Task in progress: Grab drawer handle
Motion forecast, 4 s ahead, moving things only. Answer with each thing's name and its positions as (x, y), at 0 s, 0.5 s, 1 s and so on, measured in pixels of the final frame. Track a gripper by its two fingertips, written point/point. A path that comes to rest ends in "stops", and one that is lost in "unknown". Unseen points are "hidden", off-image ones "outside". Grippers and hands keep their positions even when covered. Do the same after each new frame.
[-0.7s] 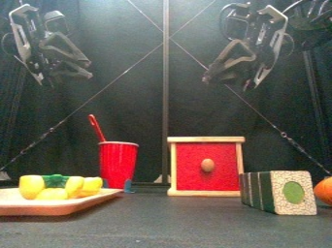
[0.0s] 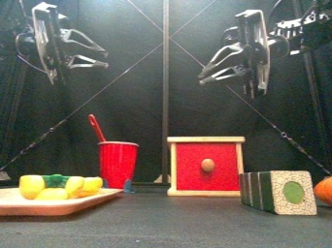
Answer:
left gripper: (107, 54)/(108, 66) (126, 73)/(125, 83) (144, 92)/(142, 100) (162, 110)/(159, 115) (177, 123)/(175, 126) (185, 131)/(183, 134) (188, 137)/(185, 139) stops
right gripper: (200, 77)/(201, 83) (210, 91)/(213, 95) (221, 104)/(224, 107) (228, 121)/(232, 123) (226, 136)/(235, 141) (217, 145)/(232, 152) (202, 157)/(218, 163) (202, 166)/(219, 167) (203, 168)/(220, 167)

